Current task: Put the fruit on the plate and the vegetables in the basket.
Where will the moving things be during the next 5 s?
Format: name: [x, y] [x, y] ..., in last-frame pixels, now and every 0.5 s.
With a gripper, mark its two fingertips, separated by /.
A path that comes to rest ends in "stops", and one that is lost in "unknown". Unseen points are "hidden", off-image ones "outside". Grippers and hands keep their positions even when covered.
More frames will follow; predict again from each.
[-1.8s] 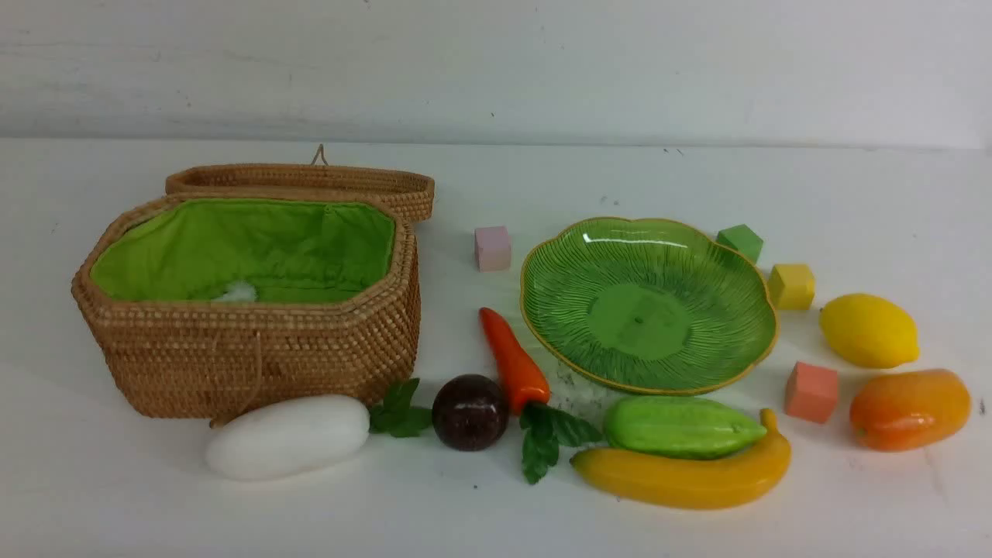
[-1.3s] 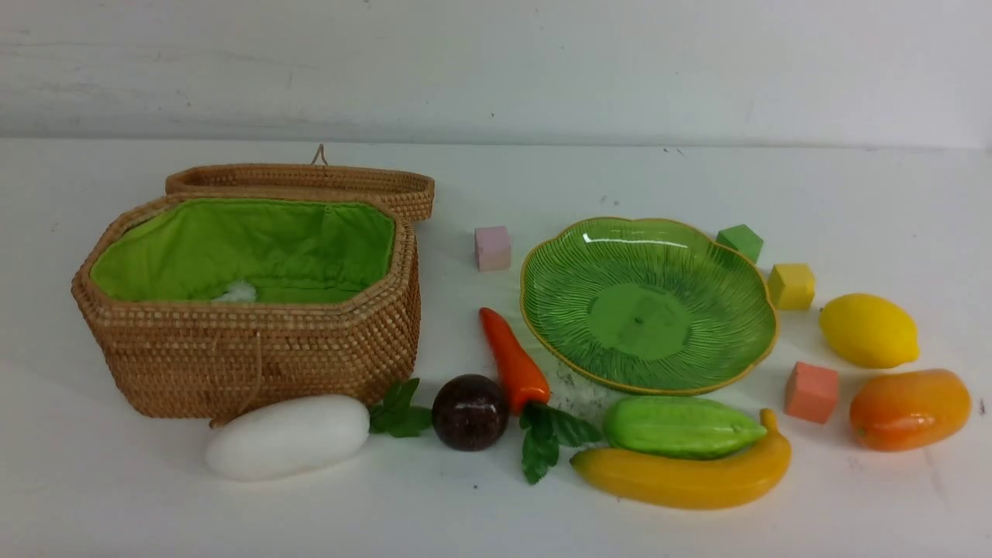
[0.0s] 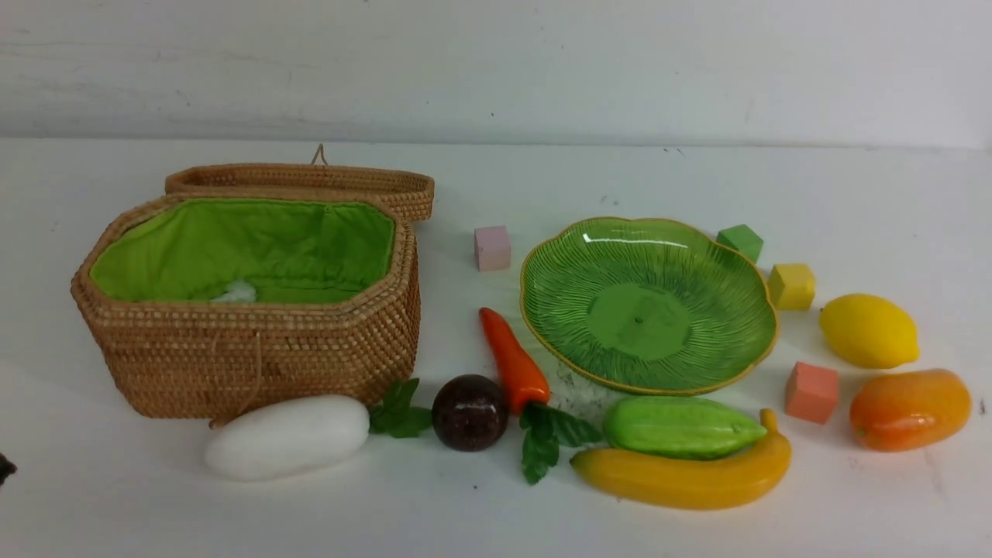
white radish with leaves: [304, 432] [304, 432] [304, 432] [304, 432] [304, 435] [303, 440] [302, 446] [309, 455] [317, 467] [317, 448] [307, 386]
robot's left gripper: outside [201, 458]/[201, 458] [165, 465]/[165, 465] [225, 484]/[225, 484] [261, 424]/[268, 436] [274, 400]/[294, 463] [276, 420]/[293, 482] [280, 452]/[295, 513] [285, 485]/[306, 545] [283, 454]/[308, 510] [235, 198]/[265, 266]

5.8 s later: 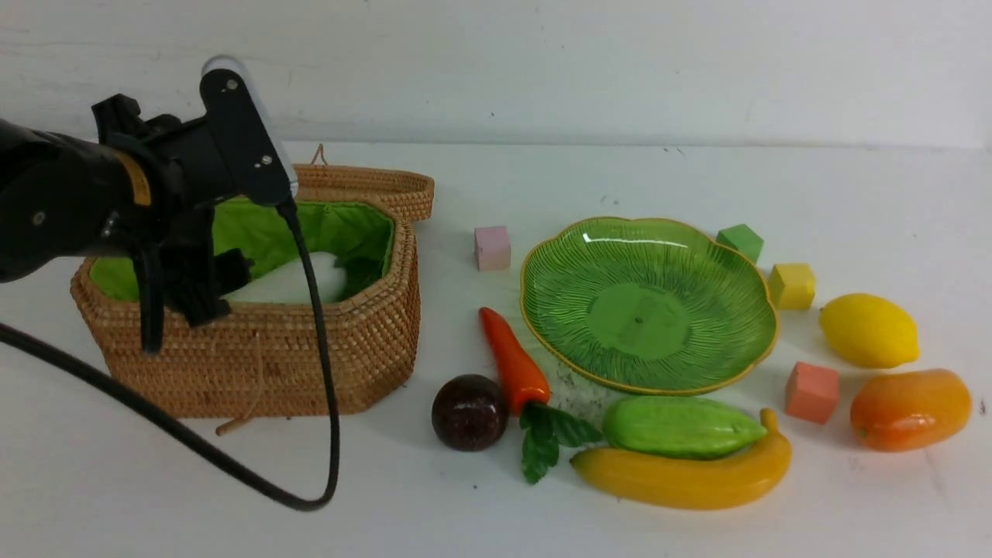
dark purple round fruit: [470, 412] [470, 412] [470, 412] [468, 413] [466, 415] [538, 352] [629, 273] [658, 339] [674, 334] [690, 305] [690, 305]
robot's left gripper: [206, 182]/[246, 264] [411, 377]/[411, 377] [486, 396]/[515, 459] [485, 356]/[495, 430] [477, 385]/[484, 453] [467, 371]/[475, 436] [598, 246]/[643, 301] [639, 255]/[694, 308] [619, 269]/[660, 287] [520, 357]/[574, 368] [499, 356]/[563, 370]

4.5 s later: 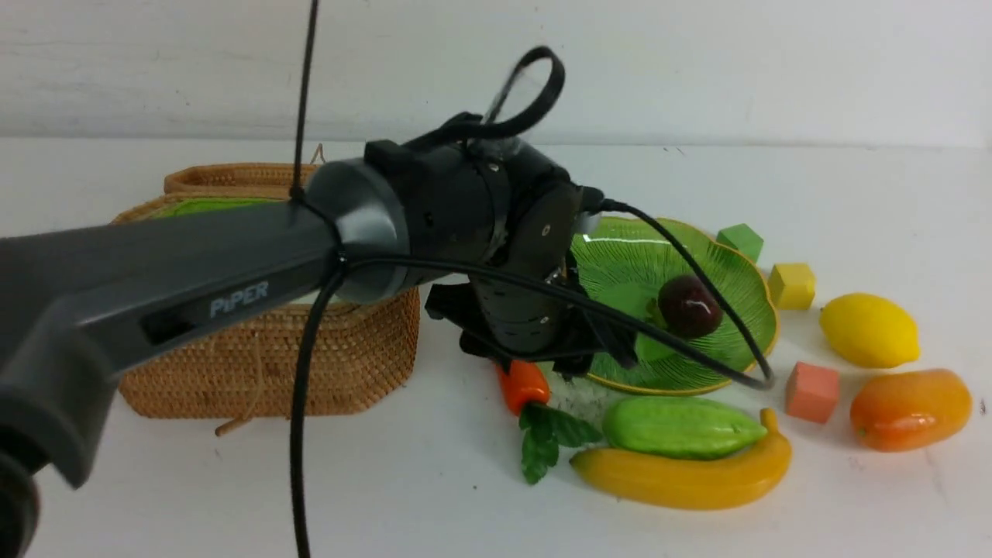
orange carrot with leaves: [527, 389] [526, 390] [522, 392] [508, 390] [491, 325] [381, 252] [209, 198] [220, 238] [230, 277] [233, 285] [233, 285]
robot's left gripper: [520, 357]/[574, 368] [499, 356]/[563, 370] [494, 376]/[554, 391] [489, 385]/[535, 395] [478, 322]/[529, 328] [388, 148]/[428, 196] [204, 175]/[214, 227] [199, 166]/[218, 229] [298, 147]/[314, 163] [296, 305]/[296, 305] [123, 450]/[123, 450]
robot's right gripper: outside outside outside outside outside outside outside outside outside [900, 414]/[927, 386] [739, 466]/[750, 435]

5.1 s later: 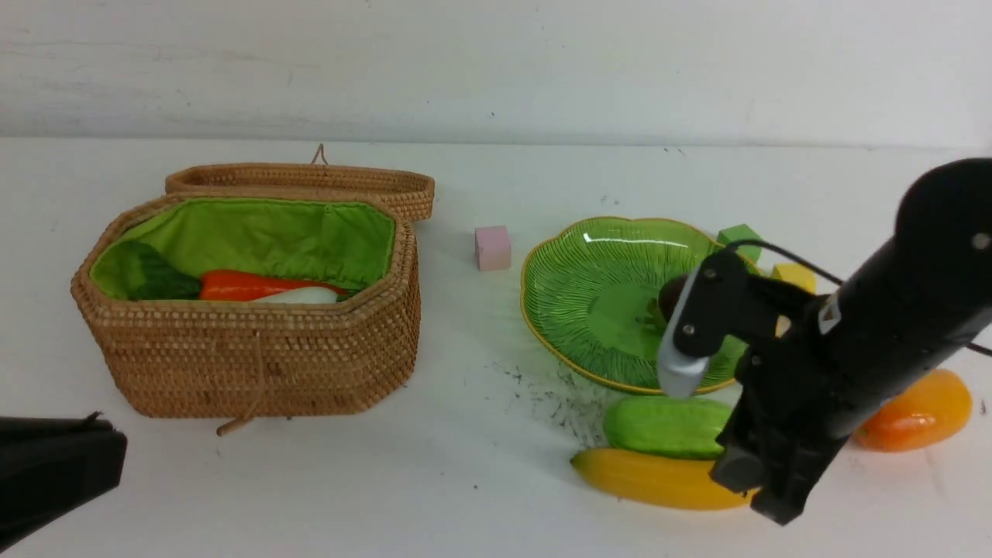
yellow banana: [690, 474] [690, 474] [692, 478] [697, 493] [655, 446] [620, 355] [610, 291] [606, 316] stops
green gourd: [682, 426] [682, 426] [682, 426] [682, 426] [682, 426] [682, 426] [682, 426] [682, 426] [682, 426] [681, 427] [664, 438]
robot's left gripper: [114, 452]/[114, 452] [126, 454]/[126, 454] [130, 449]/[130, 449] [130, 442]/[130, 442] [130, 444]/[130, 444] [129, 355]/[129, 355] [125, 324]/[125, 324] [128, 342]/[128, 342] [132, 406]/[133, 407] stops
robot's right gripper: [723, 481]/[730, 447] [708, 523]/[713, 468] [700, 514]/[704, 458] [696, 540]/[700, 487] outside/[694, 534] [559, 285]/[590, 273] [562, 265]/[593, 267] [581, 258]/[641, 259] [743, 362]/[755, 354] [712, 463]/[728, 399] [698, 498]/[705, 435]

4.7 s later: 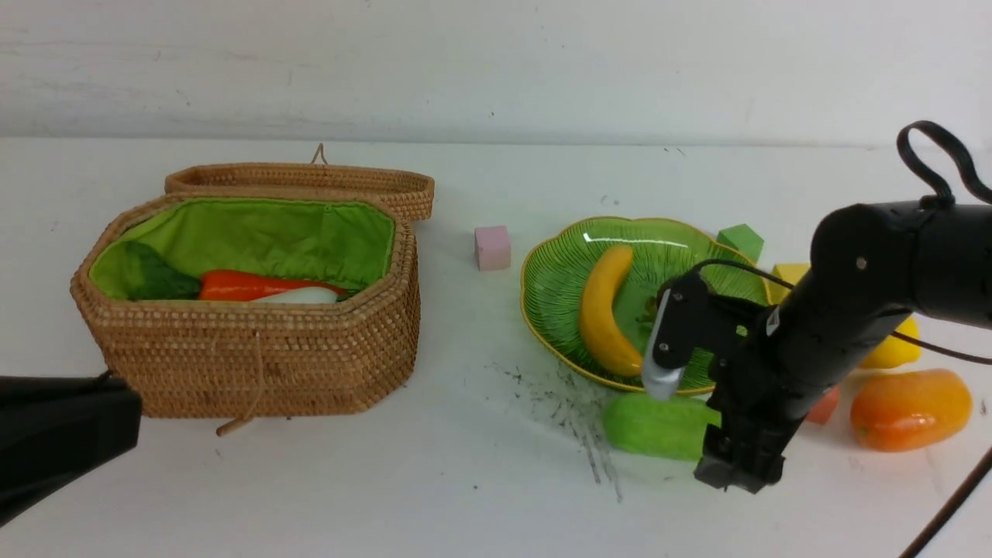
green gourd: [680, 428] [653, 445] [654, 443] [640, 445] [635, 446] [570, 387] [392, 297] [279, 250] [270, 260] stops
robot's left gripper: [132, 412]/[133, 413] [130, 413]/[131, 414] [130, 413]/[131, 415] [130, 412]/[132, 415] [129, 413]/[132, 416] [64, 336]/[68, 338] outside outside [98, 379]/[102, 382] [174, 456]/[177, 462] [174, 468]/[177, 475]
robot's right gripper: [705, 477]/[717, 410] [690, 499]/[706, 439] [655, 476]/[680, 417] [644, 510]/[669, 454] [624, 496]/[649, 457] [559, 446]/[588, 405] [270, 199]/[311, 152] [250, 221]/[305, 154] [641, 139]/[642, 139] [919, 353]/[951, 358] [884, 372]/[969, 417]

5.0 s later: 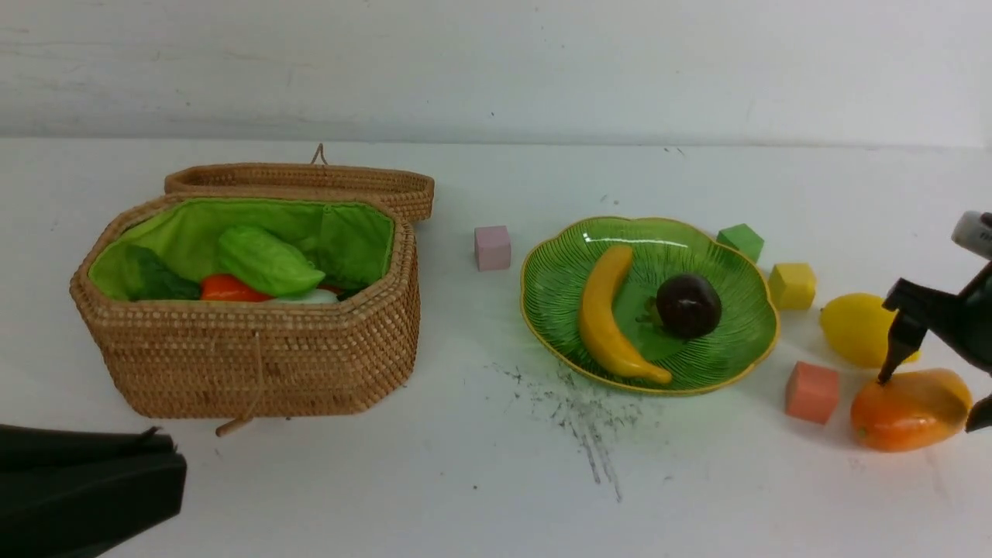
dark purple round fruit: [688, 305] [688, 305] [688, 305] hidden hidden [706, 285] stops
orange mango: [910, 409] [918, 412] [955, 407] [793, 340] [673, 304] [669, 322] [669, 330] stops
yellow lemon: [868, 330] [868, 328] [868, 327] [868, 327] [868, 327] [868, 327] [868, 327] [870, 324] [868, 326] [835, 303] [713, 246]
robot's left gripper: [174, 468]/[177, 475] [174, 484]/[178, 492] [175, 502]/[178, 510] [159, 328]/[164, 334] [165, 355]/[169, 362] [166, 362]/[171, 368] [168, 374]/[173, 381] [170, 391]/[175, 398] [169, 390]/[175, 399] [167, 377]/[174, 387] [147, 314]/[154, 323]
robot's right gripper: [884, 372]/[969, 417] [871, 409]/[941, 446] [909, 434]/[990, 462] [673, 278]/[734, 282] [631, 297]/[702, 295] [854, 251]/[887, 248] [867, 315]/[934, 297] [873, 335]/[905, 280] [842, 355]/[868, 311] [828, 353]/[865, 321] [658, 248]/[710, 236]

